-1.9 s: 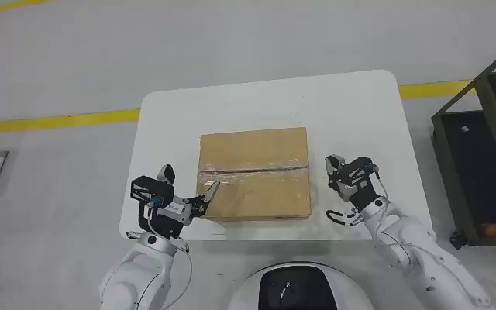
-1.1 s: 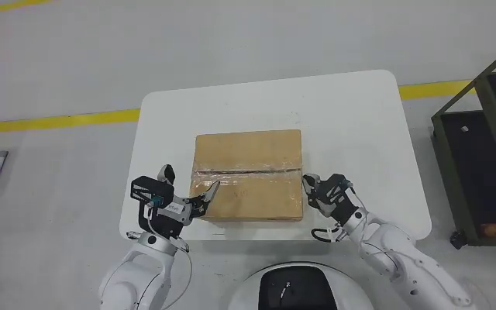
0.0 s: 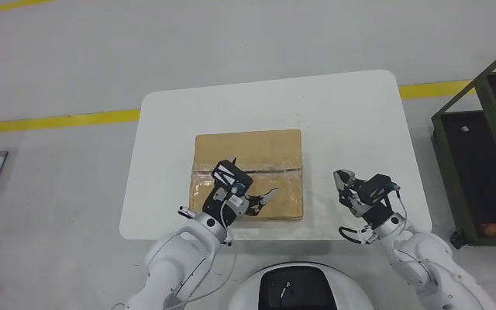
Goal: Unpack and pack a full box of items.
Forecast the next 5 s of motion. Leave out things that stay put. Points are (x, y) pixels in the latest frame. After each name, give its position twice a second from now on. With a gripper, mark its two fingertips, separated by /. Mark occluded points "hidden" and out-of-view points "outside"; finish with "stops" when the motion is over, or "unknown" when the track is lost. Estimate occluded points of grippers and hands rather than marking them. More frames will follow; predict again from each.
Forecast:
clear packing tape strip: (246, 172) (246, 172) (246, 172) (246, 172) (244, 172) (209, 166) (168, 160) (111, 164) hidden hidden hidden
robot's left gripper: (231, 157)/(278, 193) (264, 158)/(303, 199) (261, 149)/(296, 188) (272, 156)/(284, 170) (268, 158)/(269, 158) (222, 142)/(223, 143) (140, 133)/(141, 133) (91, 137)/(92, 137) (62, 147)/(111, 142) (47, 144)/(113, 139) (199, 143)/(245, 177)
robot's right gripper: (334, 172)/(334, 171) (339, 168)/(339, 168) (340, 169)/(340, 169) (335, 169)/(335, 169) (332, 167)/(332, 167) (297, 166)/(298, 166) (273, 170)/(274, 169) (275, 166)/(275, 165) (279, 164)/(280, 164) (283, 159)/(283, 159) (328, 138)/(328, 138)

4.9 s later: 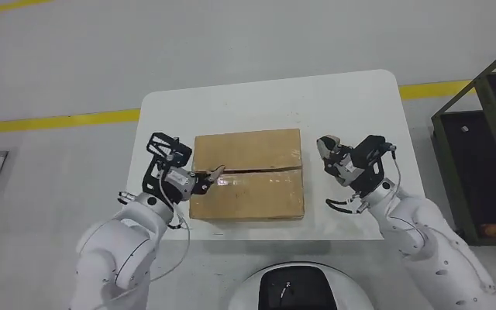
brown cardboard box: (247, 176) (247, 176) (248, 173) (265, 173) (285, 177) (289, 171) (289, 165) stops
robot's left gripper: (174, 141)/(227, 170) (229, 144)/(262, 183) (228, 139)/(256, 171) (264, 149)/(265, 151) (291, 137)/(300, 152) (268, 64)/(296, 113) (264, 66)/(288, 110) (259, 71)/(283, 113) (258, 66)/(289, 108) (233, 109)/(273, 152) (222, 138)/(268, 178)
robot's right gripper: (317, 139)/(318, 139) (348, 144)/(349, 143) (351, 149)/(351, 149) (358, 146)/(358, 146) (376, 144)/(376, 144) (383, 144)/(383, 143) (387, 145)/(387, 145) (381, 143)/(382, 143) (382, 140)/(382, 140) (342, 172)/(342, 172) (325, 191)/(333, 175)

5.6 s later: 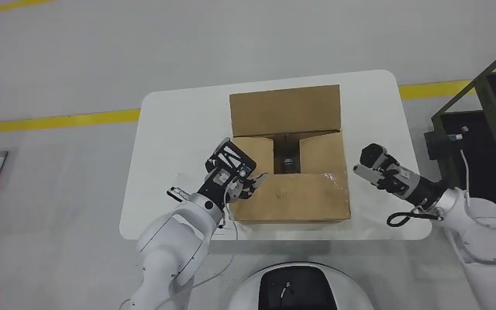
robot's left gripper: (222, 138)/(268, 178) (222, 138)/(268, 178) (222, 138)/(268, 178) (222, 138)/(268, 178) (222, 138)/(268, 178) (205, 125)/(258, 161) (218, 112)/(264, 152) (241, 130)/(278, 178) (245, 138)/(280, 189) (255, 155)/(284, 211) (241, 148)/(276, 202)
robot's right gripper: (355, 171)/(364, 152) (348, 166)/(350, 161) (344, 168)/(349, 164) (342, 176)/(347, 169) (333, 195)/(337, 185) (327, 198)/(327, 198) (330, 190)/(330, 189) (325, 197)/(333, 177) (372, 188)/(398, 138) (329, 175)/(330, 174) (317, 218)/(317, 218)

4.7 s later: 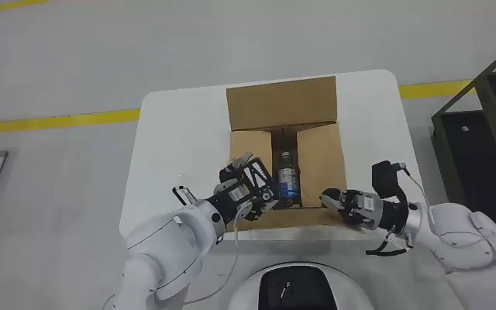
robot's left gripper: (244, 151)/(277, 205) (244, 151)/(279, 203) (243, 152)/(279, 204) (251, 150)/(287, 200) (269, 144)/(304, 188) (268, 145)/(303, 188) (261, 148)/(293, 187) (255, 149)/(272, 187) (254, 158)/(264, 177) (257, 164)/(257, 164) (250, 152)/(262, 163)
robot's right gripper: (318, 197)/(319, 196) (317, 220)/(317, 219) (353, 169)/(353, 169) (356, 163)/(356, 163) (351, 165)/(351, 164) (348, 170)/(350, 167) (349, 170)/(349, 169) (348, 170)/(348, 170) (349, 170)/(349, 170) (351, 162)/(352, 162) (325, 171)/(326, 171)

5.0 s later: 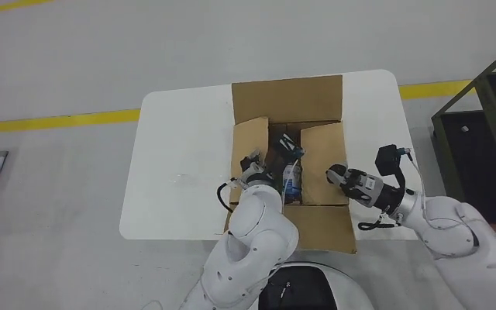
brown cardboard box: (289, 164) (286, 167) (285, 167) (288, 165) (290, 166) (288, 165) (279, 162) stops
robot's left gripper: (250, 152)/(262, 163) (187, 130)/(229, 158) (149, 135)/(195, 158) (147, 141)/(194, 162) (161, 120)/(216, 146) (220, 115)/(266, 152) (262, 129)/(303, 170) (276, 138)/(325, 170) (286, 146)/(325, 151) (285, 151)/(322, 152) (285, 163)/(312, 154)
robot's right gripper: (325, 171)/(326, 171) (324, 171)/(324, 170) (326, 169)/(326, 169) (343, 151)/(344, 150) (378, 147)/(378, 147) (347, 154)/(347, 154) (337, 144)/(337, 144) (359, 162)/(359, 161) (360, 165)/(360, 164) (346, 169)/(346, 169) (339, 173)/(340, 172)

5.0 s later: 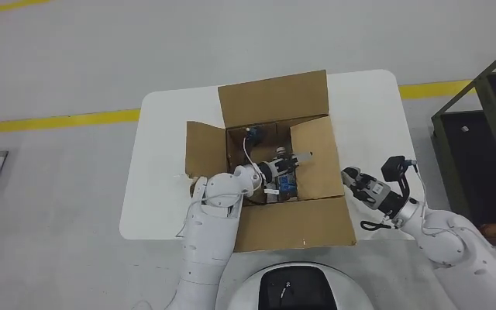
robot's left gripper: (285, 163)/(312, 154) (299, 157)/(318, 144) (337, 148)/(358, 142) (354, 157)/(387, 153) (353, 161)/(384, 156) (340, 153)/(370, 147) (290, 162)/(329, 160) (287, 160)/(327, 158) (259, 161)/(304, 164) (261, 166)/(304, 173) (266, 169)/(297, 175)
robot's right gripper: (339, 173)/(340, 172) (338, 171)/(338, 171) (369, 145)/(374, 149) (411, 130)/(393, 144) (382, 134)/(380, 139) (377, 138)/(377, 138) (380, 137)/(380, 137) (378, 136)/(378, 136) (374, 139)/(374, 139) stops

